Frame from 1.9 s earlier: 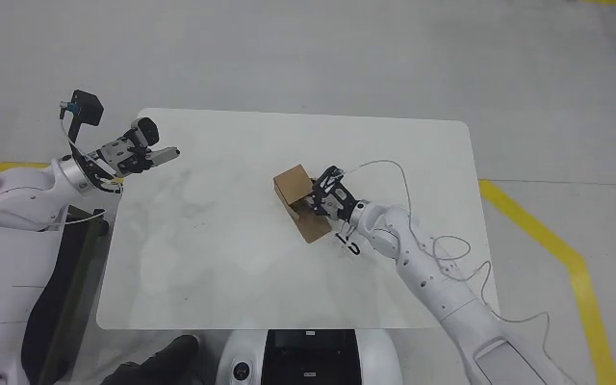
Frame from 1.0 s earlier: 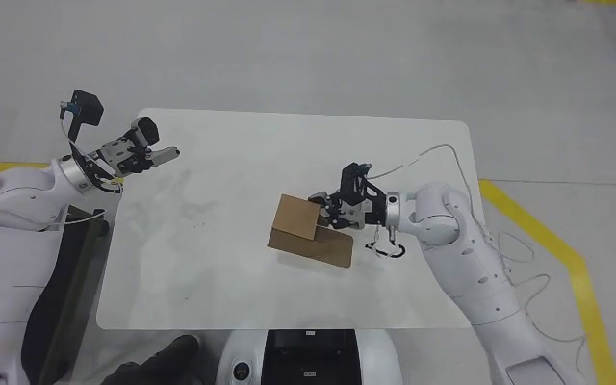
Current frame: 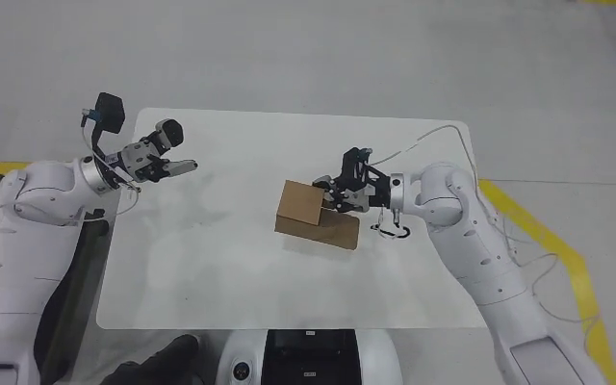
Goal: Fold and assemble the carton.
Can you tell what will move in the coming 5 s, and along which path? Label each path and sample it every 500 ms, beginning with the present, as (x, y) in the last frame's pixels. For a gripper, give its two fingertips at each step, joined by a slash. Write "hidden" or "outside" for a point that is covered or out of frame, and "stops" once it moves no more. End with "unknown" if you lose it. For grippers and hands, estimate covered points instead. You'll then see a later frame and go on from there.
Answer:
robot's left gripper: (180, 126)/(196, 168) (230, 147)/(241, 205) (233, 147)/(244, 205) (259, 161)/(266, 224) (264, 171)/(265, 240) (260, 176)/(260, 242) (268, 183)/(267, 248) (278, 187)/(276, 250) (280, 185)/(278, 247) (282, 194)/(281, 243) (283, 197)/(282, 239)
robot's right gripper: (311, 193)/(311, 192) (312, 182)/(312, 181) (309, 186)/(309, 185) (312, 189)/(312, 189) (307, 188)/(307, 188) (308, 190)/(308, 189) (305, 189)/(305, 188) (298, 193)/(298, 192) (297, 194)/(297, 194) (296, 193)/(296, 193) (295, 202)/(296, 182)

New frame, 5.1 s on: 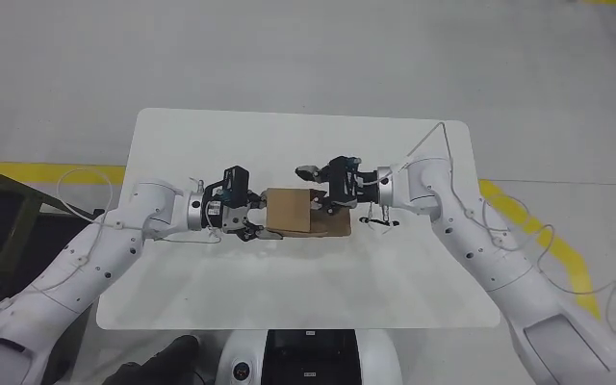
brown cardboard carton: (300, 214) (295, 209) (290, 205) (287, 202) (285, 200) (290, 205) stops
robot's left gripper: (282, 197)/(282, 239) (273, 192)/(274, 232) (274, 193)/(274, 235) (274, 194)/(273, 236) (267, 186)/(267, 226) (273, 189)/(272, 231) stops
robot's right gripper: (296, 210)/(297, 173) (324, 208)/(333, 142) (329, 211)/(339, 151) (326, 210)/(333, 153) (327, 231)/(333, 164) (316, 222)/(329, 157) (306, 222)/(317, 157) (320, 232)/(325, 164) (313, 232)/(313, 176) (307, 221)/(307, 191) (300, 214)/(299, 202)

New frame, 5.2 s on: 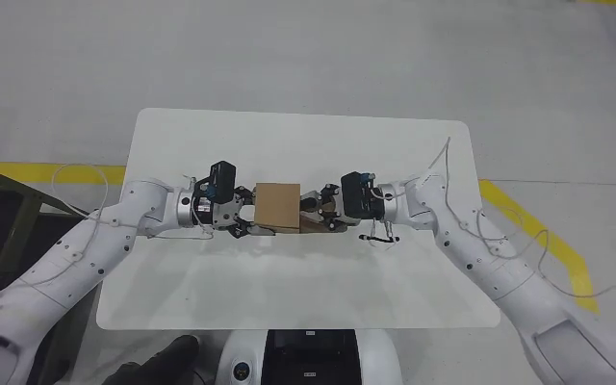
robot's left gripper: (276, 193)/(274, 235) (273, 191)/(272, 233) (268, 189)/(267, 231) (266, 190)/(265, 232) (266, 191)/(265, 233) (266, 191)/(265, 234) (267, 194)/(266, 236) (267, 192)/(266, 234) (267, 192)/(266, 234) (266, 191)/(266, 233) (261, 180)/(260, 243)
robot's right gripper: (296, 215)/(295, 205) (302, 209)/(302, 193) (349, 190)/(351, 174) (360, 182)/(362, 175) (359, 178)/(361, 174) (341, 201)/(339, 203) (324, 197)/(320, 199) (326, 198)/(321, 200) (343, 198)/(331, 199) (321, 208)/(321, 208) (322, 204)/(322, 204)

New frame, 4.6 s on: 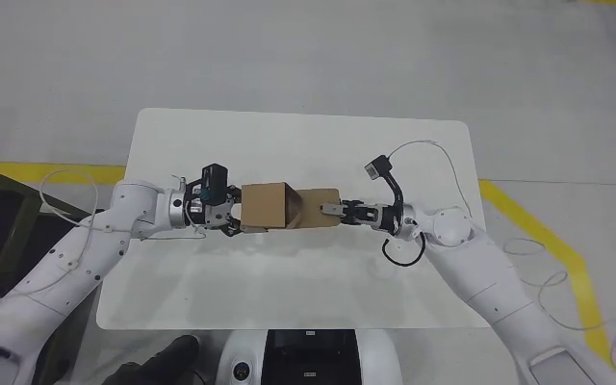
robot's left gripper: (266, 191)/(266, 232) (260, 179)/(260, 244) (261, 180)/(260, 243) (267, 192)/(267, 227) (263, 189)/(263, 223) (261, 184)/(262, 220) (268, 193)/(268, 227) (271, 193)/(272, 226) (270, 190)/(271, 224) stops
robot's right gripper: (320, 208)/(320, 208) (322, 205)/(321, 205) (320, 205)/(320, 205) (318, 204)/(318, 204) (355, 188)/(337, 192) (339, 199)/(333, 206) (323, 201)/(320, 203) (312, 206)/(314, 202) stops

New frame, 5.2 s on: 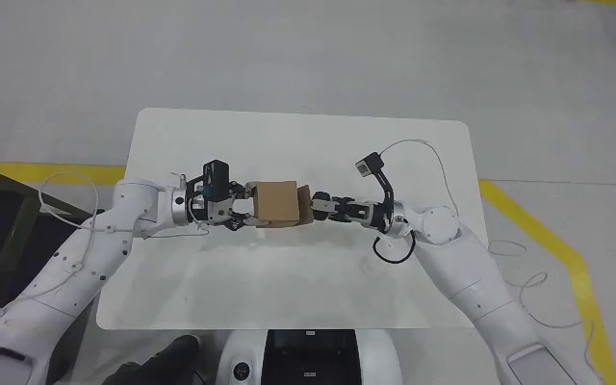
brown cardboard carton: (282, 204) (282, 199) (282, 194) (282, 190) (288, 198) stops
robot's left gripper: (268, 189)/(270, 222) (269, 188)/(271, 221) (267, 184)/(269, 218) (257, 172)/(261, 208) (265, 180)/(268, 216) (268, 182)/(272, 217) (268, 181)/(272, 215) (269, 182)/(272, 216) (272, 184)/(276, 218) stops
robot's right gripper: (311, 204)/(310, 205) (306, 203)/(306, 203) (336, 189)/(333, 190) (339, 198)/(336, 202) (323, 199)/(318, 202) (316, 201)/(312, 204) (315, 203)/(311, 206) (312, 203)/(310, 205) (309, 203)/(308, 204) stops

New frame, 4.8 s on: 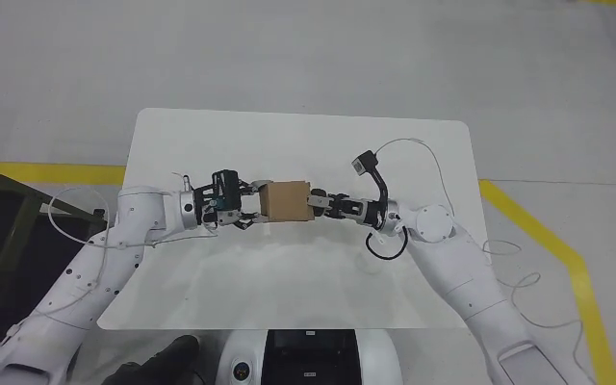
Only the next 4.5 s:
brown cardboard carton: (286, 201) (286, 198) (286, 200) (289, 204) (293, 207) (296, 211) stops
robot's left gripper: (273, 183)/(278, 217) (274, 182)/(279, 215) (276, 183)/(281, 216) (278, 198)/(281, 230) (285, 192)/(288, 229) (264, 174)/(273, 228) (205, 143)/(234, 190) (178, 134)/(215, 172) (172, 133)/(211, 170) (172, 133)/(211, 170)
robot's right gripper: (307, 200)/(306, 201) (308, 197)/(307, 198) (306, 200)/(305, 199) (337, 192)/(332, 191) (350, 197)/(342, 191) (348, 203)/(343, 193) (366, 194)/(371, 173) (380, 178)/(397, 150) (380, 175)/(402, 143) (380, 175)/(402, 143)

